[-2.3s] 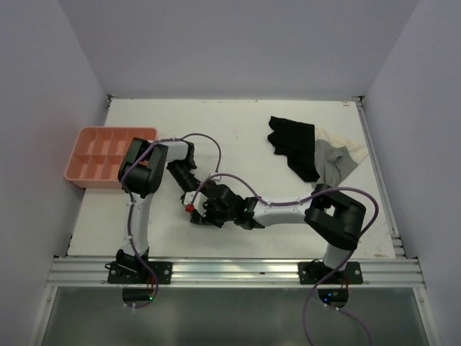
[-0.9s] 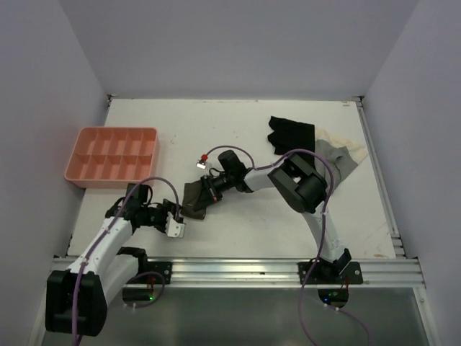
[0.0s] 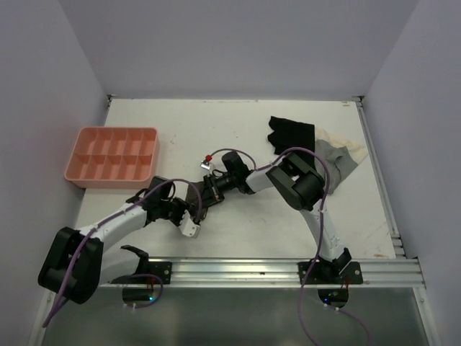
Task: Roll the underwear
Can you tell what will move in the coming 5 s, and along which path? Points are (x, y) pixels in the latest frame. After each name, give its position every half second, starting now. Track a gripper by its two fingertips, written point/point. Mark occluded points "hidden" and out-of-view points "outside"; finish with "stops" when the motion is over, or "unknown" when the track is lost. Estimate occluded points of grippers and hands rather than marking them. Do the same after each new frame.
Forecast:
dark olive underwear: (198, 200) (203, 200) (204, 201) (204, 202) (204, 202) (204, 203) (202, 205) (200, 208) (196, 208) stops
robot's left gripper: (194, 210)/(192, 213) (197, 207)/(195, 211) (204, 205)/(203, 207) (204, 210)/(203, 211) (203, 211)/(202, 212) (203, 211)/(202, 212) (202, 206)/(201, 209) (177, 145)/(178, 153) (176, 188)/(177, 201) (186, 206)/(183, 220) (191, 208)/(189, 216)
robot's right gripper: (198, 210)/(199, 211) (225, 187)/(231, 187) (222, 205)/(228, 195) (211, 225)/(214, 209) (211, 221)/(213, 205) (203, 220)/(205, 205) (202, 212)/(202, 209) (200, 215)/(201, 212) (194, 210)/(195, 209) stops

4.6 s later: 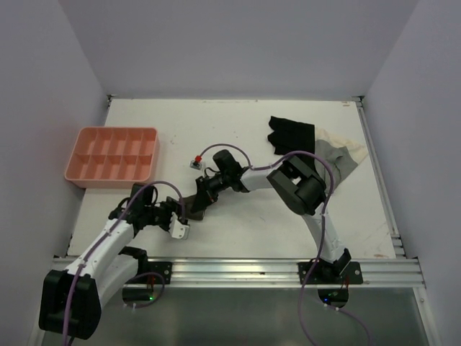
dark olive underwear: (192, 208) (193, 208) (195, 207) (198, 206) (199, 205) (199, 204) (199, 203) (197, 201) (195, 197) (193, 193) (193, 193)
robot's left gripper: (186, 205)/(183, 220) (191, 208)/(188, 216) (193, 207)/(189, 215) (193, 206)/(189, 214) (199, 205)/(197, 210) (201, 208)/(198, 211) (201, 208)/(198, 211) (193, 182)/(192, 187) (168, 162)/(171, 180) (186, 197)/(181, 214) (193, 189)/(188, 205)
robot's right gripper: (193, 212)/(194, 211) (194, 212)/(195, 211) (198, 208)/(202, 205) (226, 187)/(233, 184) (217, 210)/(222, 196) (204, 220)/(207, 202) (201, 212)/(202, 206) (198, 201)/(199, 197) (194, 198)/(196, 194) stops

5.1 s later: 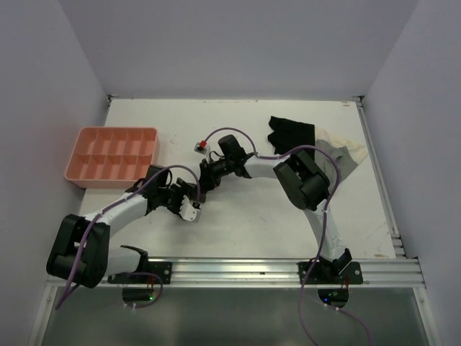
dark olive underwear: (193, 193) (193, 192) (194, 191) (195, 190) (195, 195) (194, 198) (184, 159) hidden hidden hidden hidden
robot's left gripper: (194, 187)/(189, 203) (195, 182)/(191, 198) (194, 182)/(190, 198) (193, 188)/(190, 198) (194, 191)/(193, 201) (190, 197)/(192, 205) (183, 159)/(190, 165) (97, 133)/(108, 137) (66, 154)/(76, 158) (69, 156)/(79, 160) (82, 158)/(91, 162)
robot's right gripper: (196, 194)/(197, 193) (197, 194)/(198, 192) (196, 196)/(197, 194) (196, 196)/(197, 194) (224, 182)/(230, 180) (235, 173)/(243, 171) (242, 179)/(250, 177) (242, 180)/(251, 178) stops

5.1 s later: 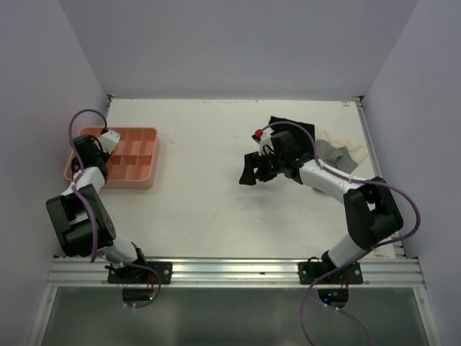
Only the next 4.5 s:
robot's left gripper: (84, 159)/(93, 163) (90, 165)/(99, 168) (94, 163)/(103, 166) (95, 163)/(104, 166) (95, 166)/(103, 168) (96, 170)/(105, 172) (93, 166)/(108, 169) (91, 157)/(108, 161) (111, 122)/(135, 137) (177, 161)/(192, 177)
robot's right gripper: (240, 181)/(254, 176) (240, 181)/(254, 176) (240, 182)/(254, 177) (240, 182)/(254, 177) (240, 182)/(254, 177) (240, 182)/(254, 177) (240, 182)/(253, 177) (239, 183)/(253, 177) (241, 178)/(256, 172) (254, 191)/(273, 184)

